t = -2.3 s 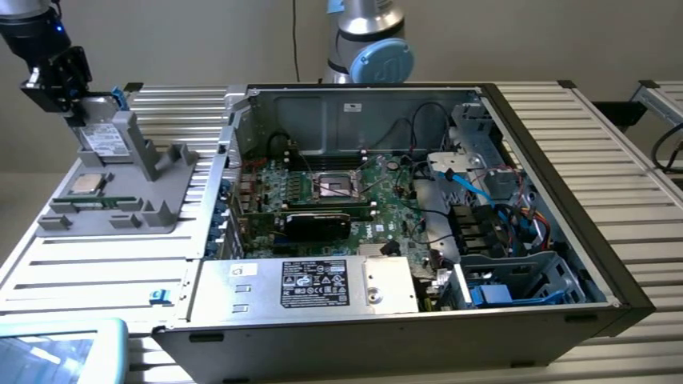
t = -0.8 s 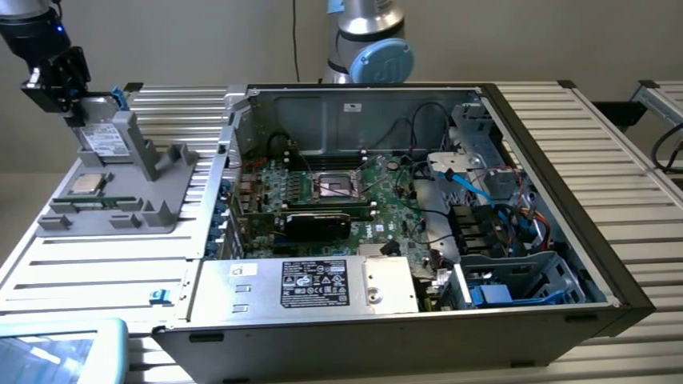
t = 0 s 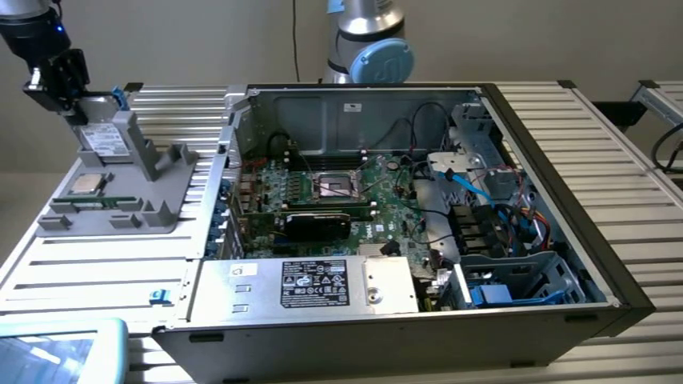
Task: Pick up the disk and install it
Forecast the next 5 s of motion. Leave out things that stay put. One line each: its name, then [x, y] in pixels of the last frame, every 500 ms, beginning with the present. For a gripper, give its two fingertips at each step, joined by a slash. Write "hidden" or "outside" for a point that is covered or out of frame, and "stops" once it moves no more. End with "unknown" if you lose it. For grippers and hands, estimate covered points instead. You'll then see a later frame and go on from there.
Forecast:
hard disk in blue caddy: [105, 128] [103, 125] [102, 123] [101, 120] [98, 115] [93, 106] [87, 95] [83, 85] [79, 75] [81, 65] [85, 55]
gripper: [91, 116]/[82, 129] [90, 119]/[83, 128] [88, 116]/[81, 125] [86, 113]/[80, 122] [82, 104]/[75, 114] [77, 95]/[70, 105] [70, 84]/[63, 93] [63, 72]/[55, 81] [59, 61]/[51, 70] [62, 51]/[53, 59] [66, 42]/[57, 50]

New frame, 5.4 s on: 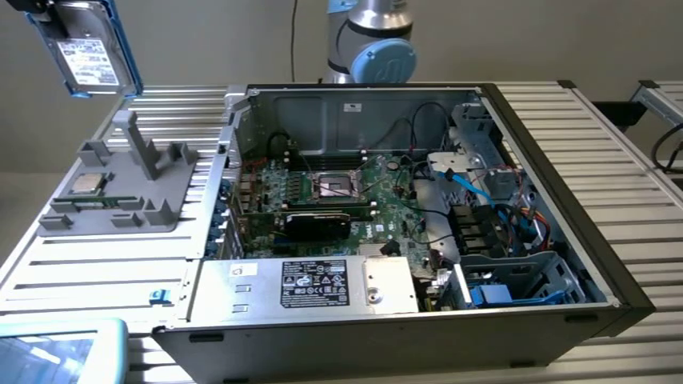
hard disk in blue caddy: [89, 48] [93, 41] [97, 35] [98, 32] [99, 29] [100, 27] [101, 27] [103, 26] [108, 25] [117, 25] [125, 25]
gripper: [70, 35]/[61, 43] [75, 27]/[66, 35] [79, 18]/[70, 25] [81, 11]/[73, 19] [80, 10]/[72, 18] [80, 10]/[71, 18] [81, 9]/[72, 17] [81, 8]/[72, 16] [83, 7]/[73, 15] [92, 7]/[83, 15] [106, 5]/[97, 13]

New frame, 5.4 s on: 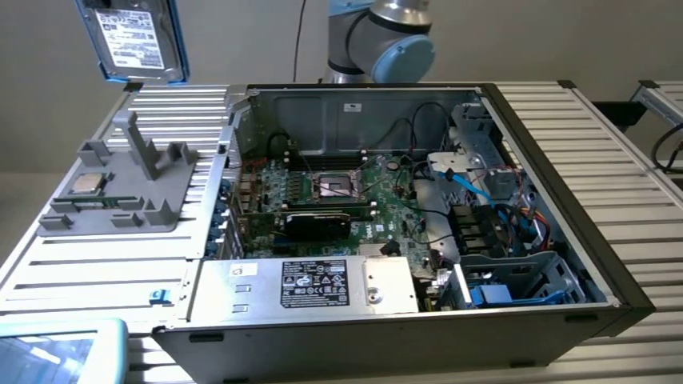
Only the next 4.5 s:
hard disk in blue caddy: [132, 25] [135, 26] [140, 27] [147, 28] [162, 27] [176, 26] [187, 26] [203, 28] [223, 29] [242, 31]
gripper: [110, 4]/[101, 13] [110, 5]/[101, 14] [113, 6]/[104, 15] [122, 5]/[113, 15] [136, 3]/[128, 12] [152, 1]/[145, 10] [164, 2]/[157, 12] [177, 4]/[171, 14] [197, 5]/[192, 15] [218, 5]/[213, 16]

